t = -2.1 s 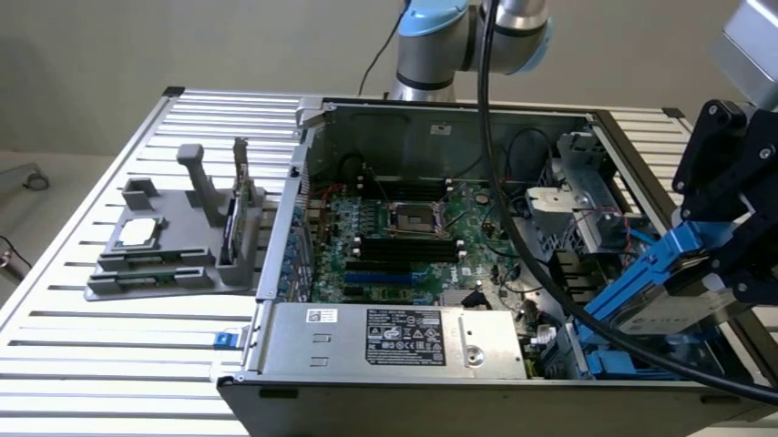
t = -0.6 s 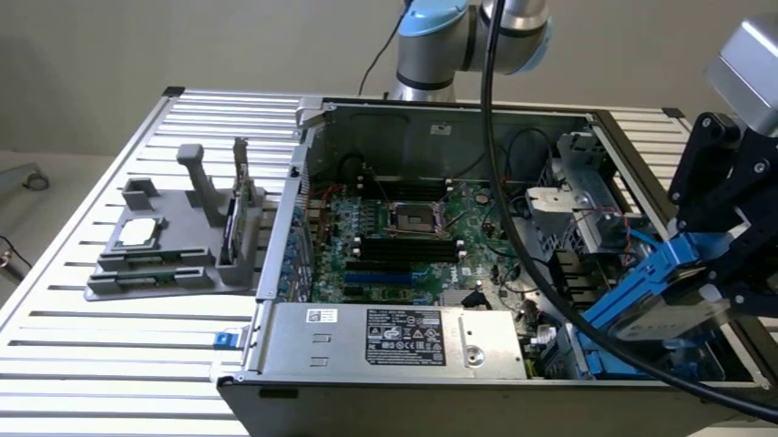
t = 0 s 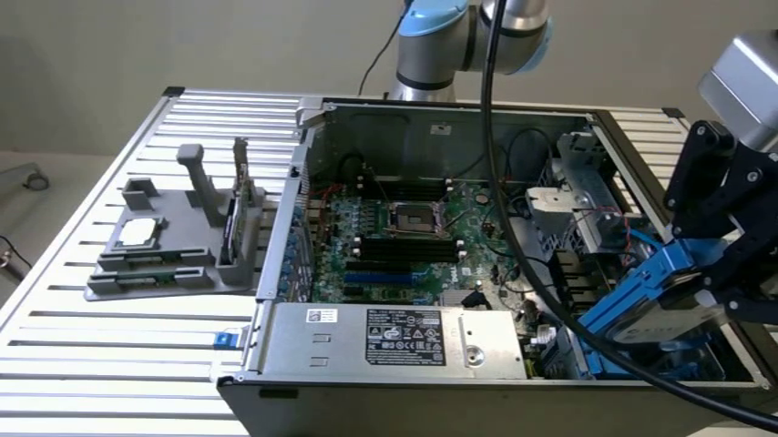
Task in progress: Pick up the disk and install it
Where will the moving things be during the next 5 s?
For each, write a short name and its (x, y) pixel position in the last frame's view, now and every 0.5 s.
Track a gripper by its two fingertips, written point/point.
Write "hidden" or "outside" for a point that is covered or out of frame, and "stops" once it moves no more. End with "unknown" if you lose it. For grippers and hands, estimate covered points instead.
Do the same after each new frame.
hard disk in blue caddy: (659, 306) (656, 308) (642, 317) (620, 333) (621, 335) (622, 337) stops
gripper: (656, 276)/(670, 306) (654, 278)/(668, 307) (652, 277)/(668, 310) (648, 268)/(673, 319) (648, 265)/(674, 320) (647, 263)/(672, 317) (650, 276)/(665, 308) (658, 289)/(662, 298) (662, 294)/(664, 299) (658, 297)/(660, 302) (651, 298)/(653, 303)

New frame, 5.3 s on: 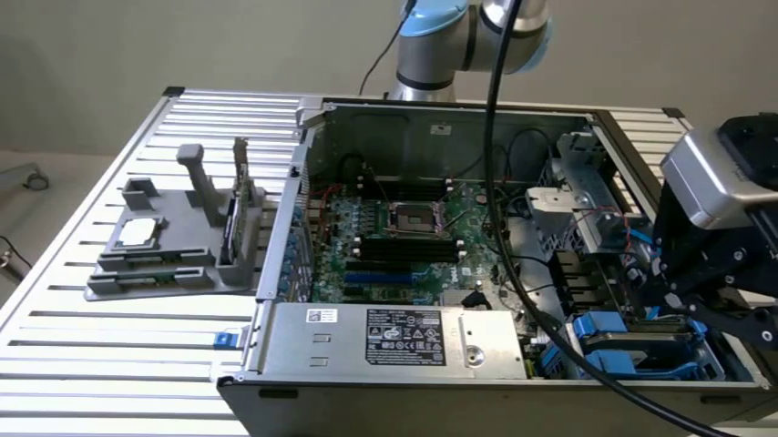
gripper: (647, 298)/(649, 303) (645, 298)/(647, 303) (660, 301)/(662, 305) (660, 306)/(662, 310) (652, 314)/(654, 318) (639, 320)/(641, 324) (634, 324)/(636, 328) (633, 325)/(634, 329) (635, 325)/(636, 329) (645, 315)/(647, 319) (658, 303)/(660, 307)

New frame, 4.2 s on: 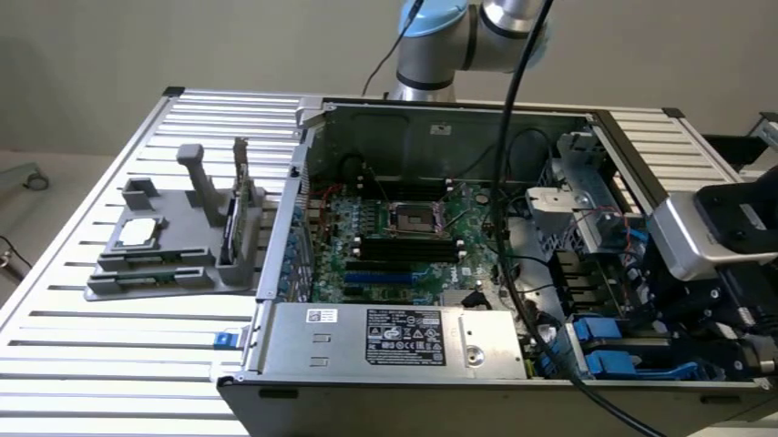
gripper: (639, 321)/(641, 325) (650, 310)/(652, 315) (662, 300)/(664, 305) (664, 298)/(666, 303) (667, 297)/(669, 302) (670, 296)/(671, 300) (673, 295)/(674, 299) (676, 294)/(677, 298) (680, 293)/(680, 297) stops

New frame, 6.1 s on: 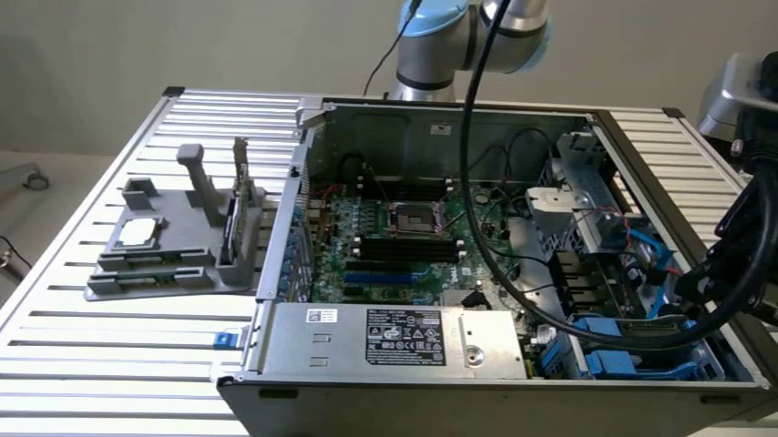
gripper: (688, 293)/(687, 296) (689, 293)/(688, 297) (690, 293)/(689, 297) (691, 294)/(689, 297) (691, 296)/(689, 299) (691, 298)/(690, 301) (692, 301)/(689, 303) (692, 303)/(689, 305) stops

